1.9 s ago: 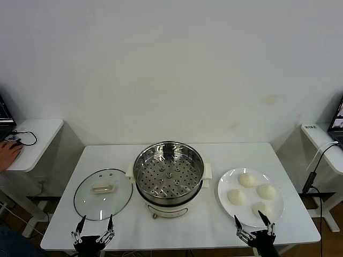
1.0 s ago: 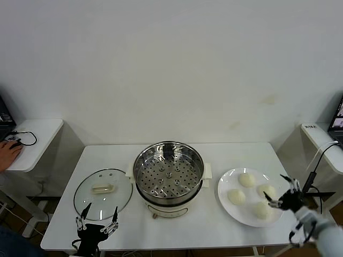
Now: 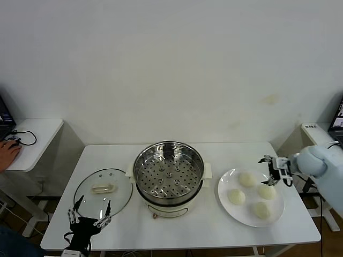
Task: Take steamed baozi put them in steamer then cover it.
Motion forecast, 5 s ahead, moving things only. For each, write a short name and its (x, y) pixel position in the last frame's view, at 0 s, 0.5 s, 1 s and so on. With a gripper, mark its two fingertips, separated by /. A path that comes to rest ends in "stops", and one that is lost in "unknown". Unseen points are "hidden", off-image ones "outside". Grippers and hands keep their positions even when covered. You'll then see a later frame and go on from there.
white baozi: (247, 180) (247, 180) (247, 179) (247, 178) (249, 175) (244, 154) (211, 134) (179, 144) (167, 153) stops
robot's left gripper: (83, 197)/(109, 202) (80, 199)/(106, 203) (80, 198)/(106, 203) (79, 199)/(106, 203) (79, 199)/(106, 204) (83, 198)/(109, 203) (81, 199)/(107, 204) (77, 200)/(104, 205) (75, 202)/(103, 206) (76, 201)/(103, 206) (76, 197)/(103, 202)
robot's right gripper: (258, 165)/(260, 183) (248, 170)/(252, 188) (246, 172)/(250, 189) (247, 174)/(250, 186) (249, 169)/(252, 182) (245, 144)/(248, 158) (203, 126)/(208, 141) (173, 140)/(182, 151) (162, 150)/(174, 158) (160, 150)/(176, 159) (170, 135)/(184, 150)

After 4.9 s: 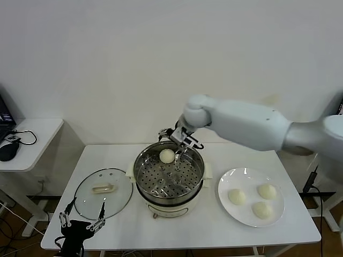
white baozi: (237, 197) (237, 197) (237, 197) (237, 197) (237, 197) (238, 194) (239, 190) (220, 173) (195, 152) (171, 155) (152, 169)
robot's left gripper: (76, 198)/(104, 203) (76, 193)/(103, 197) (75, 192)/(102, 197) (73, 193)/(100, 197) (70, 194)/(97, 198) (69, 195)/(96, 199) (68, 195)/(96, 198) (70, 192)/(98, 196) (68, 190)/(96, 194) (65, 189)/(93, 192) (63, 189)/(92, 193)
robot's right gripper: (164, 139)/(178, 153) (213, 137)/(222, 156) (245, 169)/(251, 190) (248, 184)/(254, 204) (239, 186)/(243, 205) (235, 188)/(238, 205) (236, 187)/(239, 200) (237, 155)/(239, 170) (199, 134)/(201, 150) (165, 151)/(167, 167) (151, 163)/(153, 179)

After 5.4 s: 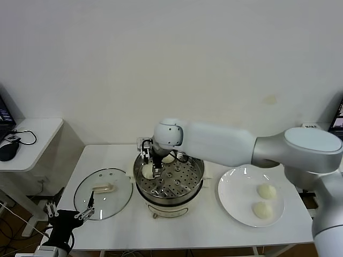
white baozi: (262, 210) (262, 210) (262, 210) (262, 210) (262, 210) (262, 210) (262, 204) (253, 170) (218, 145) (187, 155) (167, 183)
robot's left gripper: (64, 188)/(93, 192) (68, 187)/(97, 192) (72, 188)/(100, 193) (74, 191)/(101, 196) (72, 193)/(99, 197) (72, 193)/(99, 197) (71, 192)/(99, 196) (73, 190)/(101, 194) (71, 190)/(98, 194) (66, 190)/(94, 193) (64, 190)/(92, 193)
robot's right gripper: (152, 158)/(155, 177) (190, 145)/(195, 165) (239, 163)/(246, 184) (261, 190)/(269, 211) (262, 198)/(270, 219) (262, 202)/(268, 220) (261, 200)/(266, 214) (255, 166)/(258, 180) (215, 130)/(219, 145) (173, 153)/(182, 167) (162, 178)/(175, 188)

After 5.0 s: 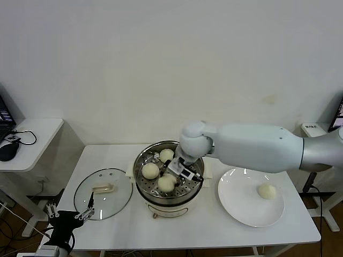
white baozi: (266, 191) (266, 191) (266, 191) (266, 191) (266, 191) (266, 191) (266, 191) (266, 191) (264, 180) (245, 157) (206, 144)
robot's left gripper: (64, 190)/(92, 193) (64, 189)/(92, 192) (63, 187)/(92, 191) (69, 185)/(97, 189) (71, 185)/(98, 189) (69, 187)/(96, 192) (68, 188)/(96, 192) (68, 189)/(96, 193) (68, 187)/(96, 192) stops
robot's right gripper: (162, 178)/(175, 188) (158, 180)/(176, 190) (168, 153)/(185, 168) (215, 141)/(225, 160) (260, 162)/(267, 181) (273, 177)/(279, 196) (268, 183)/(273, 201) (266, 184)/(270, 199) (267, 180)/(271, 194) (245, 147)/(249, 161) (202, 136)/(205, 151)

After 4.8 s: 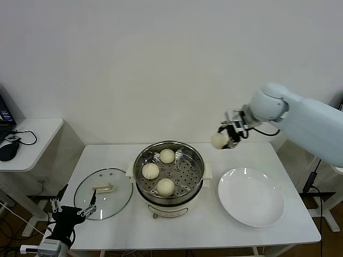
white baozi: (220, 140) (185, 150) (181, 167) (182, 170) stops
robot's left gripper: (68, 185)/(95, 190) (66, 185)/(93, 190) (65, 185)/(93, 189) (65, 184)/(93, 189) (67, 184)/(95, 188) (67, 183)/(94, 188) (66, 183)/(85, 195) (84, 188)/(89, 201) (97, 180)/(100, 193) (100, 173)/(102, 186) (98, 170)/(101, 183)
robot's right gripper: (218, 134)/(222, 149) (186, 145)/(189, 160) (182, 160)/(185, 175) (183, 157)/(186, 176) (187, 139)/(185, 160) (201, 119)/(186, 137) (259, 140)/(237, 146) (295, 166)/(270, 166) (310, 179)/(283, 178) (316, 186)/(288, 184) (315, 189)/(287, 187)

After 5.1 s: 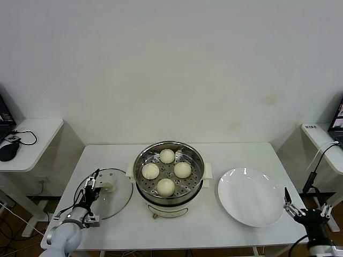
glass lid with cream handle: (103, 194) (102, 194) (96, 191) (88, 182) (87, 169) (120, 163) (146, 163) (164, 164) (168, 167) (169, 169) (169, 170)
robot's left gripper: (98, 169)/(101, 182) (99, 172)/(101, 180) (97, 174)/(97, 176) (76, 165)/(77, 166) (72, 147)/(72, 148) (113, 142)/(113, 144) (149, 139)/(149, 141) (161, 142)/(161, 143) (165, 146)/(165, 147) (166, 148)/(166, 149) (167, 148)/(168, 150)
robot's right gripper: (315, 189)/(286, 188) (314, 190)/(285, 188) (308, 189)/(280, 188) (299, 187)/(272, 188) (293, 187)/(267, 189) (285, 185)/(260, 189) (277, 186)/(253, 191) (275, 187)/(251, 192) stops

